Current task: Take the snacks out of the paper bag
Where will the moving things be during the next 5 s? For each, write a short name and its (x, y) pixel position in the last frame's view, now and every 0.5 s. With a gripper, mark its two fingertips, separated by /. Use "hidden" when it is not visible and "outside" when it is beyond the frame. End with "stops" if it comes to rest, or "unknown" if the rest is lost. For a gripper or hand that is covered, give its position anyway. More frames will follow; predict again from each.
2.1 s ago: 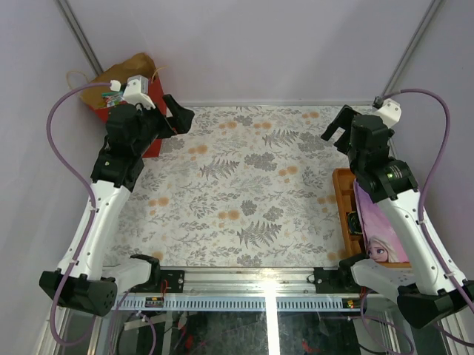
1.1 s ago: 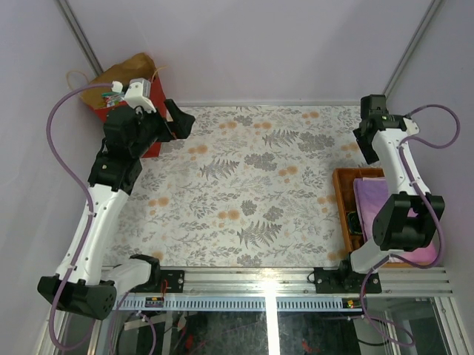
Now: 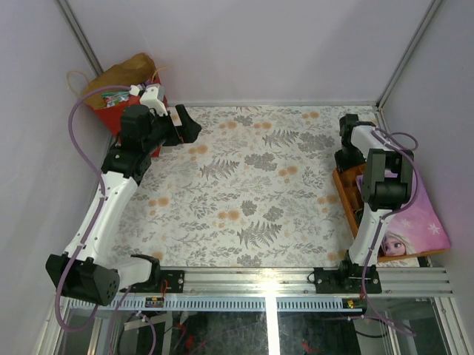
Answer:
wooden tray with purple cloth: (390, 211) (378, 178) (367, 144) stops
robot's left gripper: (178, 128)/(202, 126) (178, 128)/(201, 126) (181, 128)/(204, 126) (180, 132)/(203, 131) (185, 140)/(207, 139) (185, 144)/(207, 142) (186, 144)/(207, 143) (187, 145)/(208, 144) (187, 147)/(209, 145) (186, 147)/(208, 145) (182, 145)/(205, 143)
robot's right gripper: (340, 172)/(340, 172) (335, 140)/(335, 141) (333, 86)/(337, 106) (347, 80)/(360, 102) (338, 174)/(353, 189) (343, 175)/(351, 187) (347, 170)/(354, 182) (347, 174)/(353, 186) (346, 177)/(349, 182) (346, 177)/(348, 182) (344, 174)/(347, 179)

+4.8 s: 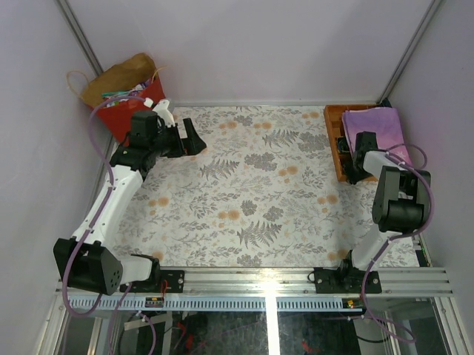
red paper bag: (130, 106) (130, 106) (130, 106) (130, 106) (130, 106) (130, 106) (130, 106) (130, 106) (138, 107) (175, 114) (197, 133)
teal snack packet: (117, 98) (117, 98) hidden hidden (117, 98) (117, 98) (117, 98) (117, 98) (129, 95) (172, 98) (198, 132)
purple snack packet: (139, 89) (139, 89) hidden hidden hidden hidden hidden hidden (153, 93) (189, 105) (210, 133)
robot's left gripper: (184, 146)/(206, 144) (181, 142)/(204, 140) (175, 131)/(198, 128) (144, 97)/(169, 87) (143, 94)/(167, 87) (142, 77)/(168, 73) (142, 62)/(167, 60) (153, 67)/(164, 66) (182, 80)/(182, 80) (240, 141)/(240, 141) (261, 211)/(266, 214)
robot's right gripper: (345, 176)/(348, 181) (343, 171)/(346, 177) (337, 153)/(346, 173) (335, 134)/(346, 157) (344, 129)/(356, 152) (342, 135)/(355, 157) (342, 134)/(356, 156) (342, 134)/(356, 156) (341, 134)/(355, 156) (341, 137)/(355, 158) (333, 139)/(347, 159)

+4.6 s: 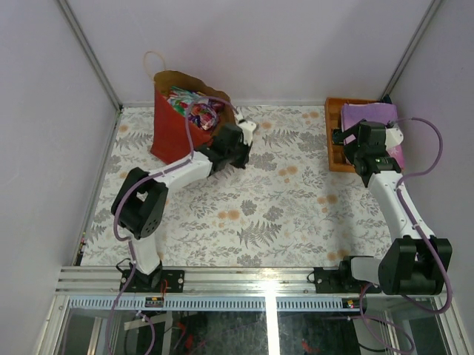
red paper bag: (187, 117) (200, 138) (213, 160) (218, 173) (218, 167) (219, 155) (220, 140) (221, 126) stops
orange snack packet: hidden hidden hidden (240, 249) (239, 247) (239, 247) (239, 247) (239, 248) (239, 248) (240, 246) (249, 232)
teal snack packet: (185, 100) (203, 144) (220, 188) (226, 212) (224, 207) (226, 194) (230, 177) (234, 162) stops
purple snack packet: (201, 109) (212, 141) (224, 172) (228, 189) (231, 184) (233, 173) (235, 157) (237, 143) stops
robot's left gripper: (249, 161)/(249, 161) (261, 208)/(279, 220) (245, 163)/(268, 174) (217, 164)/(241, 169) (224, 171)/(247, 175) (228, 168)/(251, 170) (226, 137)/(247, 134) (231, 151)/(254, 151) (217, 198)/(238, 196) (214, 232)/(229, 228) (227, 229)/(228, 229)
robot's right gripper: (340, 137)/(354, 158) (330, 139)/(345, 158) (316, 140)/(332, 157) (280, 164)/(300, 174) (261, 181)/(280, 177) (248, 181)/(264, 175) (252, 149)/(264, 147) (251, 160)/(273, 157) (257, 224)/(273, 222) (250, 231)/(259, 232) (252, 233)/(252, 233)

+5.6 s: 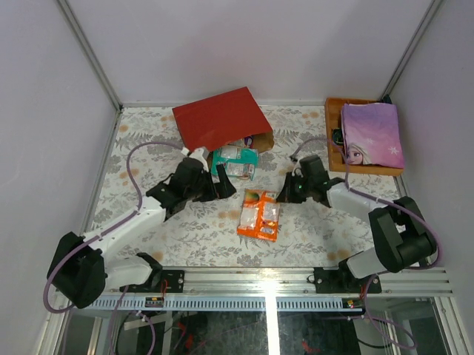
orange snack packet: (259, 214) (274, 181) (289, 148) (298, 127) stops
teal snack packet: (234, 162) (234, 162) (234, 162) (234, 162) (234, 162) (234, 162) (236, 164) (242, 170) (248, 176) (281, 179) (301, 174)
robot's left gripper: (215, 194)/(236, 191) (209, 193)/(230, 189) (200, 185)/(222, 182) (198, 183)/(221, 181) (198, 182)/(220, 179) (203, 161)/(226, 158) (209, 164)/(230, 159) (209, 162)/(230, 157) (205, 161)/(227, 157) stops
robot's right gripper: (277, 201)/(277, 201) (301, 169)/(301, 169) (317, 127)/(317, 127) (311, 128)/(332, 130) (288, 159)/(307, 165) (265, 166)/(284, 173) (257, 172)/(273, 177) (248, 166)/(254, 168) (263, 178)/(263, 178) (304, 193)/(304, 193) (315, 191)/(315, 191)

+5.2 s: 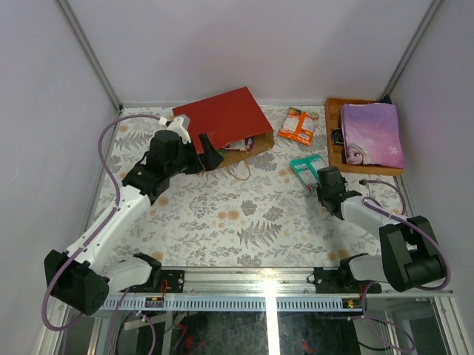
teal snack packet: (310, 172) (308, 163) (307, 161) stops
robot's left gripper: (201, 161)/(223, 158) (198, 165)/(221, 162) (194, 164)/(217, 162) (196, 168)/(218, 166) (202, 156)/(225, 156) (221, 150)/(242, 164) (234, 142)/(241, 150) (236, 139)/(244, 150) (234, 148)/(242, 160) (238, 145)/(238, 145) (233, 140)/(233, 140)
robot's right gripper: (321, 188)/(321, 188) (309, 166)/(310, 176) (286, 170)/(303, 186) (253, 175)/(274, 178) (244, 187)/(264, 185) (247, 190)/(267, 184) (250, 194)/(269, 187) (250, 195)/(269, 187) (250, 197)/(268, 189) (249, 198)/(268, 190) (245, 192)/(263, 188)

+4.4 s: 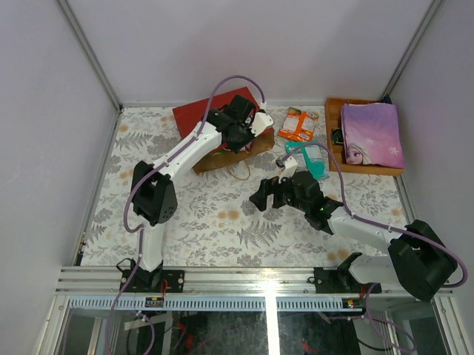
purple snack packet: (237, 143) (234, 142) (234, 142) (233, 141) (233, 141) (235, 145) (241, 163) (242, 184) (225, 206) (216, 219) (216, 219)
robot's left gripper: (238, 147)/(238, 147) (233, 140)/(233, 140) (232, 142)/(232, 142) (228, 127)/(228, 127) (229, 124)/(229, 124) (226, 119)/(226, 119) (219, 111)/(219, 111) (220, 104)/(221, 105) (203, 98)/(229, 105) (151, 90)/(183, 85) (131, 103)/(164, 94)
robot's right gripper: (249, 198)/(268, 190) (246, 195)/(265, 190) (245, 166)/(259, 172) (243, 146)/(253, 152) (245, 146)/(252, 151) (248, 152)/(248, 152) (251, 162)/(251, 162) (250, 185)/(250, 185) (213, 205)/(213, 205) (156, 204)/(156, 204) (136, 212)/(136, 212)

